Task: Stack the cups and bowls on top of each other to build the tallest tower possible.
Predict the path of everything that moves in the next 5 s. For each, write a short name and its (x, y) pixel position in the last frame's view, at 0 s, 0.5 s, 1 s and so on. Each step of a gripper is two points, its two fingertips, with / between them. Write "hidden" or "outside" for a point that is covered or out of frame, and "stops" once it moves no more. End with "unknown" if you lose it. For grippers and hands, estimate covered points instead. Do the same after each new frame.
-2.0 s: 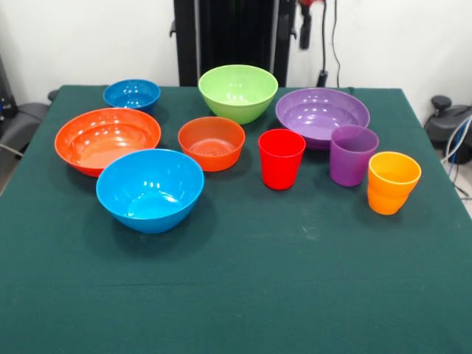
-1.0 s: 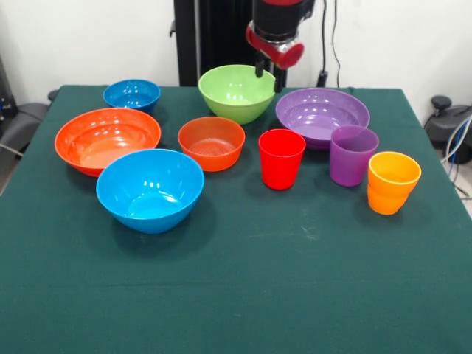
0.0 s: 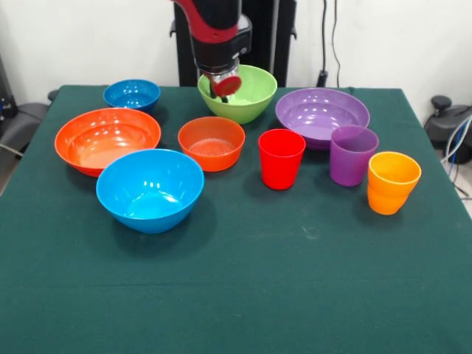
gripper: (223, 112)/(215, 99) (224, 115)/(216, 102) (224, 115)/(216, 102) (227, 117)/(218, 105) (236, 114)/(226, 102) (242, 109)/(232, 97) (243, 111)/(233, 99) (246, 112)/(236, 100) (256, 116)/(245, 104) (268, 130)/(257, 118) (262, 135)/(252, 122)

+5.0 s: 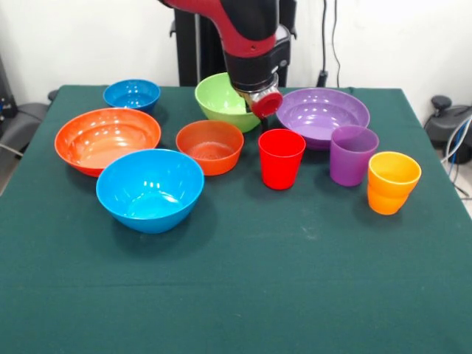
green bowl: (236, 102) (236, 102) (236, 102) (236, 102) (236, 102) (236, 102) (238, 105) (237, 105) (229, 96) (238, 72) (230, 72)
gripper: (262, 135)/(252, 122) (263, 135)/(253, 122) (264, 135)/(254, 122) (264, 135)/(254, 122) (261, 135)/(251, 122) (256, 131)/(247, 118) (249, 122)/(249, 122) (249, 121)/(249, 121) (252, 100)/(252, 100) (261, 72)/(261, 72) (254, 73)/(254, 73)

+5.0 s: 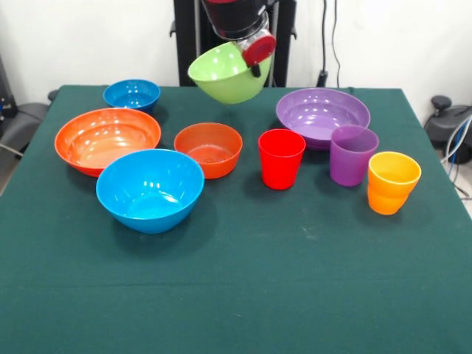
green bowl: (230, 72) (198, 86) (170, 96) (162, 99) (160, 101) (162, 104) (154, 90) (138, 80) (112, 96) (104, 134) (116, 156)
wide shallow orange bowl: (108, 142) (108, 142) (105, 143) (94, 148) stops
gripper: (254, 73)/(254, 73) (229, 88)/(229, 88) (203, 103)/(203, 103) (195, 114)/(195, 114) (199, 113)/(199, 113) (205, 112)/(205, 112) (198, 94)/(198, 94) (189, 79)/(189, 79) (162, 99)/(162, 99) (161, 138)/(161, 138) (177, 161)/(177, 161)

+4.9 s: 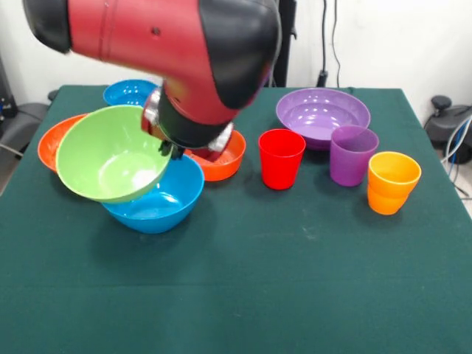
green bowl: (114, 154) (123, 163) (132, 162) (143, 148) (135, 122) (117, 84) (107, 42) (98, 70) (107, 100) (118, 111) (126, 131)
gripper: (175, 159)/(175, 159) (184, 170)/(184, 170) (191, 165)/(191, 165) (204, 154)/(204, 154) (203, 127)/(203, 127) (193, 87)/(193, 87) (186, 41)/(186, 41) (174, 68)/(174, 68) (180, 99)/(180, 99) (188, 115)/(188, 115) (193, 137)/(193, 137)

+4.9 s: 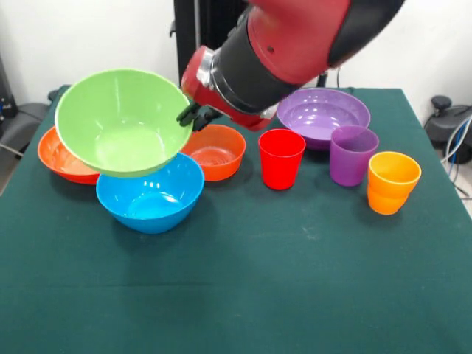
green bowl: (125, 123) (133, 162) (140, 186) (129, 196) (113, 206) (98, 217) (87, 221) (100, 213) (137, 217) (154, 223) (156, 219)
large blue bowl: (150, 190) (150, 190) (150, 190) (151, 190) (151, 190) (151, 190) (151, 190) (151, 190) (152, 189) (154, 181) (155, 177)
gripper: (192, 132)/(192, 132) (196, 168)/(196, 168) (201, 193)/(201, 193) (195, 197)/(195, 197) (181, 205)/(181, 205) (168, 214)/(168, 214) (161, 222)/(161, 222) (164, 219)/(164, 219) (196, 233)/(196, 233) (214, 240)/(214, 240) (213, 231)/(213, 231)

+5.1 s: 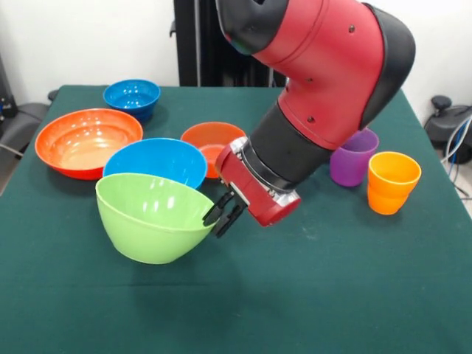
green bowl: (156, 218) (150, 215) (149, 213) (149, 212) (150, 213) (150, 215) (145, 215) (143, 219) (161, 242) (139, 242) (136, 242)
small orange bowl: (214, 150) (215, 149) (215, 149) (215, 149) (215, 149) (215, 149) (218, 148) (221, 145) stops
large blue bowl: (156, 177) (156, 176) (156, 175) (156, 175) (156, 175) (156, 174) (156, 171) (158, 167) stops
gripper: (212, 230)/(212, 230) (208, 225)/(208, 225) (204, 219)/(204, 219) (205, 219)/(205, 219) (203, 220)/(203, 220) (206, 223)/(206, 223) (196, 222)/(196, 222) (196, 226)/(196, 226) (193, 244)/(193, 244) (157, 248)/(157, 248) (149, 247)/(149, 247)

